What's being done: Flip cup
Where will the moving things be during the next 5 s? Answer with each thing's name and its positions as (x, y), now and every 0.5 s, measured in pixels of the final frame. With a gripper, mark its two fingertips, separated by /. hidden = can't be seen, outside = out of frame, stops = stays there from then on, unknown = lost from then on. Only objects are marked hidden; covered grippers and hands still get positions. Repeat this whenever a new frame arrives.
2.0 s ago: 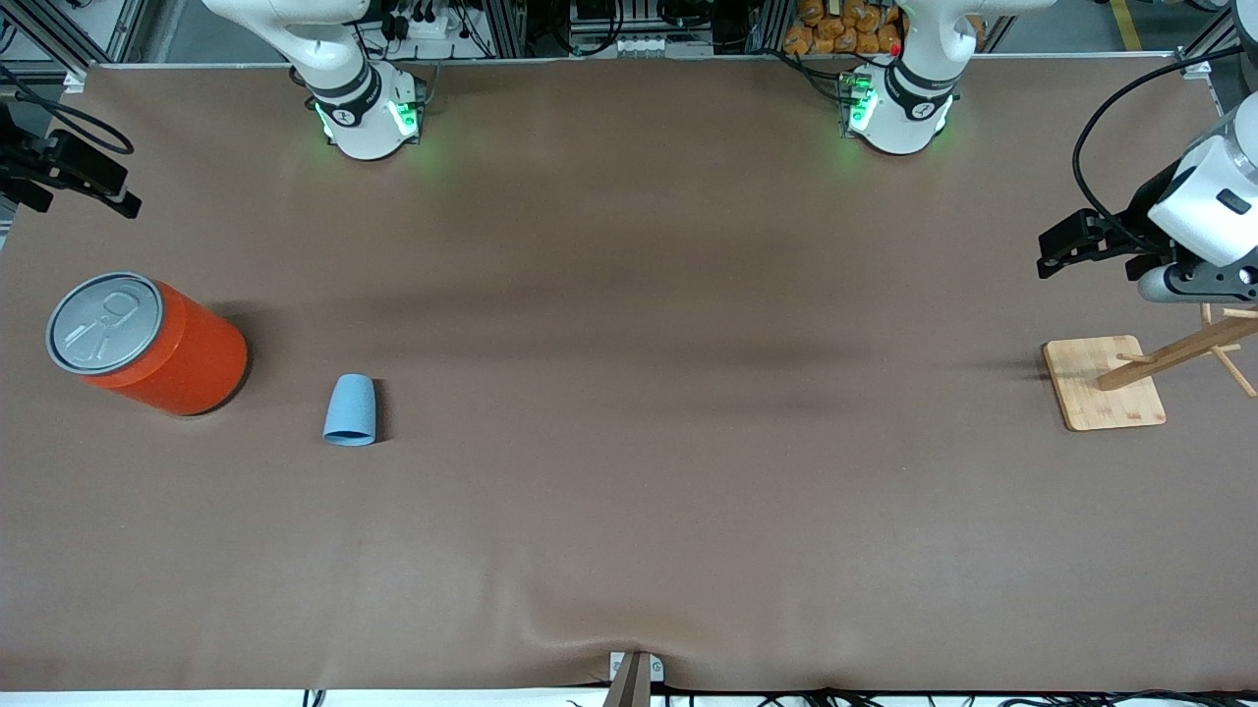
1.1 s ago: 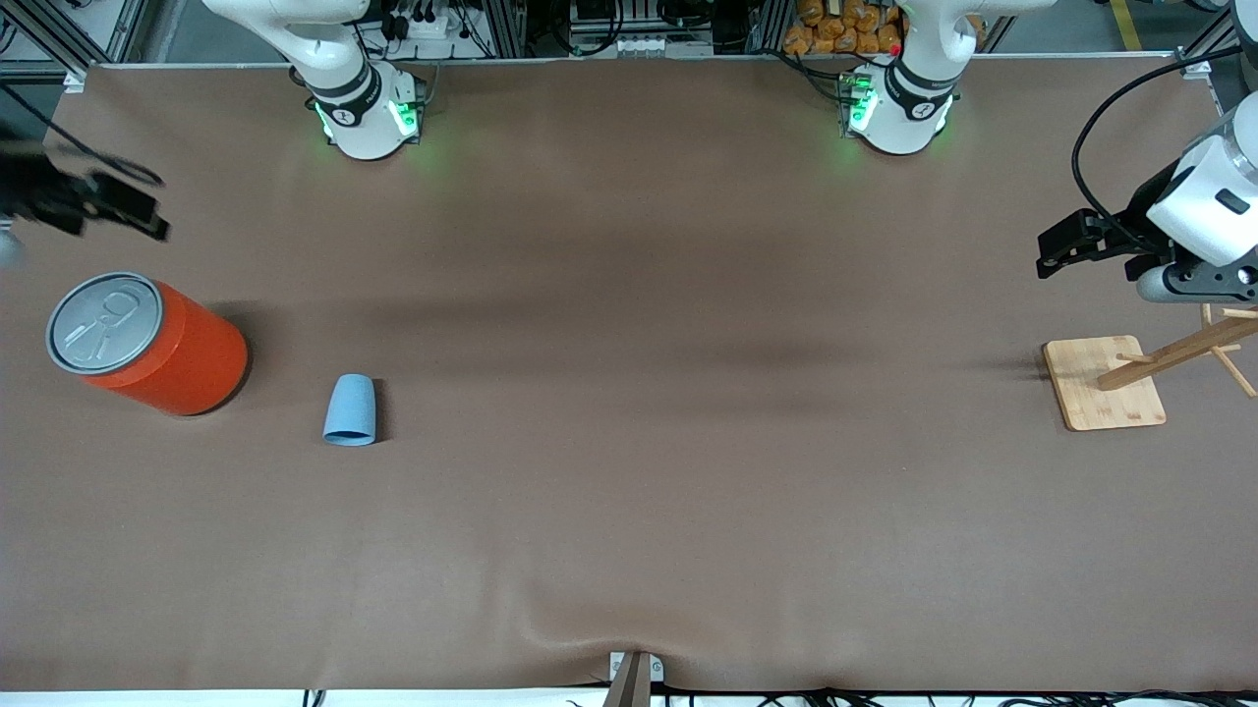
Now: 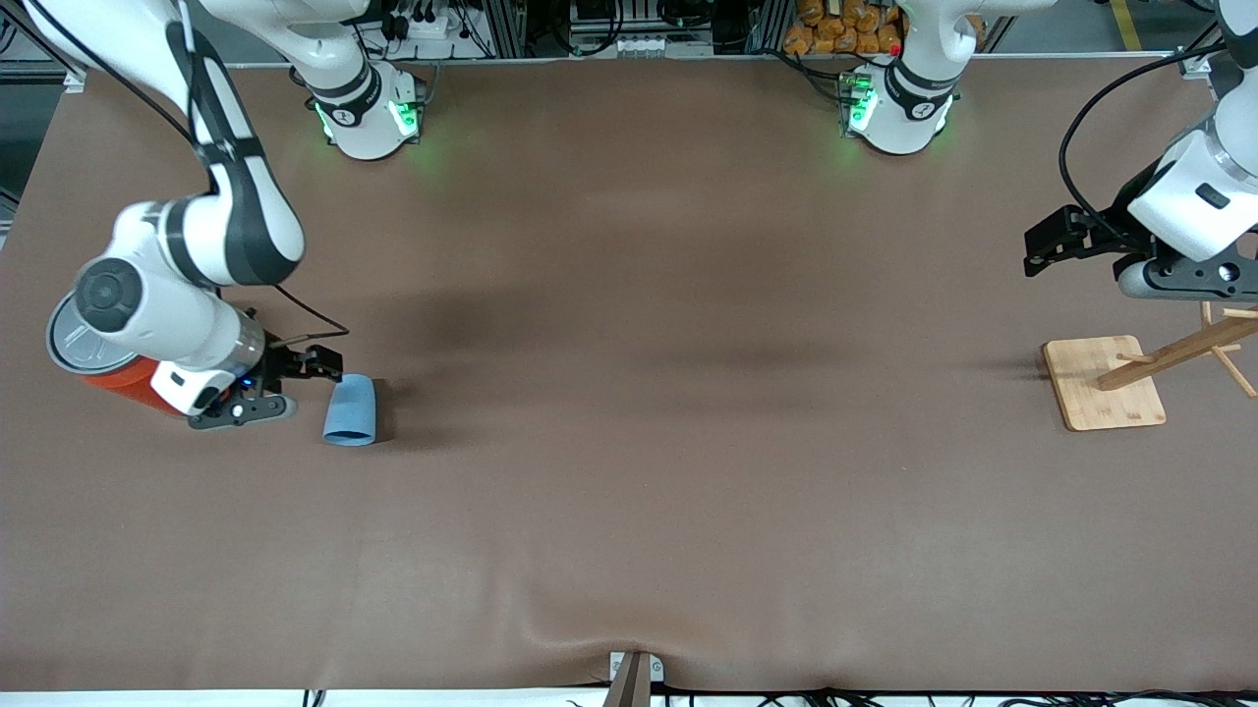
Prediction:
light blue cup: (350, 410) (350, 410) (357, 405) (493, 389) (618, 359) (667, 341) stops
robot's left gripper: (1031, 270)/(1112, 273) (1035, 271)/(1117, 274) (1039, 275)/(1120, 277) (1039, 276)/(1120, 278) (1039, 276)/(1120, 278) (1040, 277)/(1121, 279) (1015, 314)/(1089, 314) (904, 310)/(957, 311) (814, 322)/(852, 322) (795, 332)/(823, 335) (761, 328)/(789, 332)
robot's right gripper: (277, 386)/(333, 376) (311, 415)/(362, 406) (331, 421)/(372, 408) (454, 411)/(492, 380) (630, 377)/(648, 334) (677, 368)/(676, 330) (680, 361)/(678, 325) (676, 363)/(676, 327) (677, 363)/(677, 323) (679, 367)/(680, 324) (674, 350)/(676, 305)

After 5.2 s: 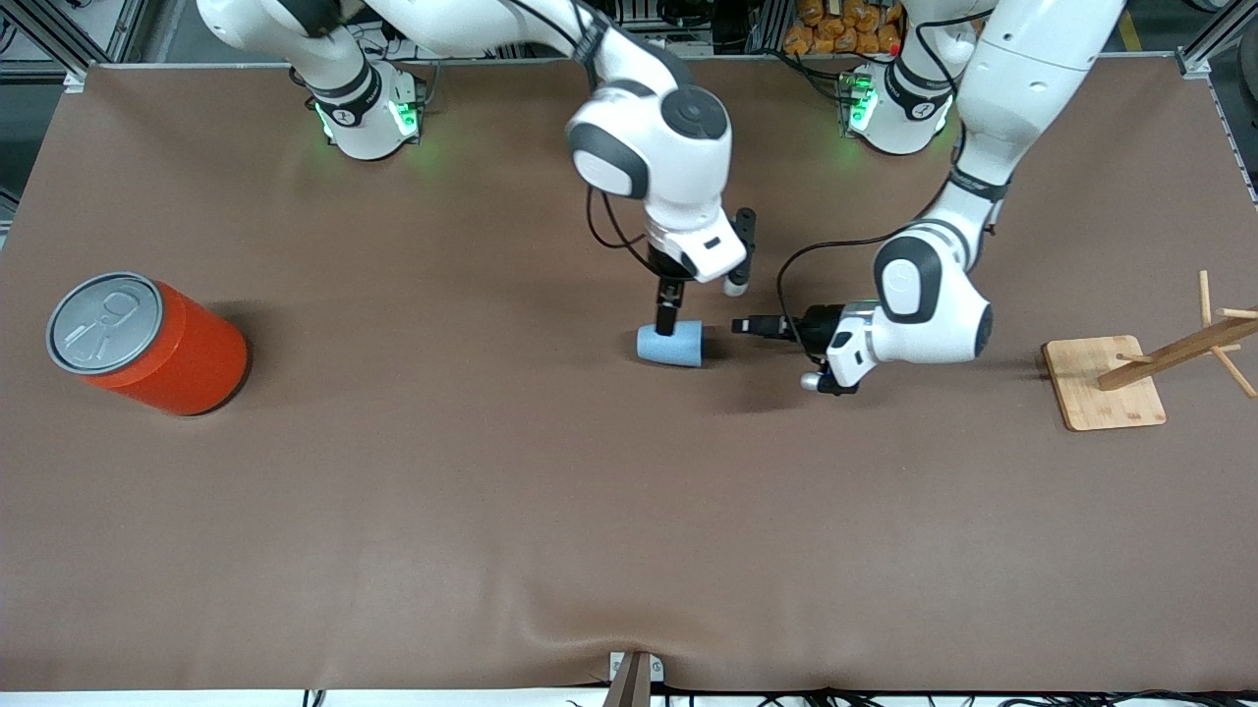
light blue cup: (670, 344) (670, 344) (670, 344) (670, 344) (674, 346) (685, 356) (716, 383) (745, 395) (771, 400) (831, 379) (935, 367)
robot's left gripper: (732, 327)/(761, 331) (692, 331)/(722, 332) (674, 336)/(705, 336) (668, 339)/(699, 338) (665, 351)/(682, 351) (669, 361)/(676, 361) (696, 377)/(699, 377) (741, 400)/(744, 401) (753, 398)/(756, 398) (815, 374)/(818, 374) (919, 360)/(923, 360)
robot's right gripper: (661, 334)/(670, 285) (462, 418)/(507, 365) (207, 406)/(286, 367) (122, 327)/(203, 328) (116, 261)/(188, 273) (98, 243)/(173, 254) (74, 242)/(146, 255) (62, 240)/(136, 253) (65, 242)/(145, 250) stops

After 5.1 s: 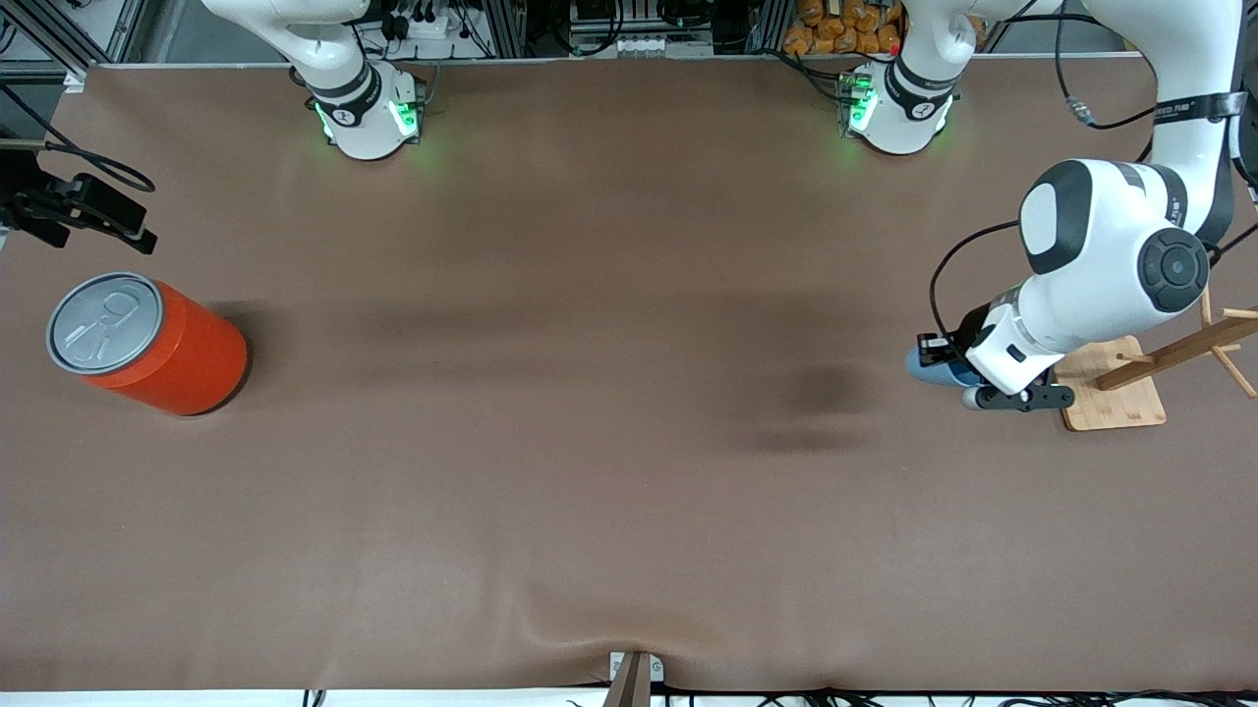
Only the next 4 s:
light blue cup: (946, 365) (952, 397) (931, 403) (916, 407) stops
robot's left gripper: (925, 361)/(930, 361) (928, 400)/(931, 399) (894, 413)/(899, 412) (904, 428)/(948, 419) (1005, 349)/(1075, 348) (1037, 273)/(1113, 281) (1038, 248)/(1122, 257) (1046, 234)/(1130, 241) (1050, 237)/(1135, 243)

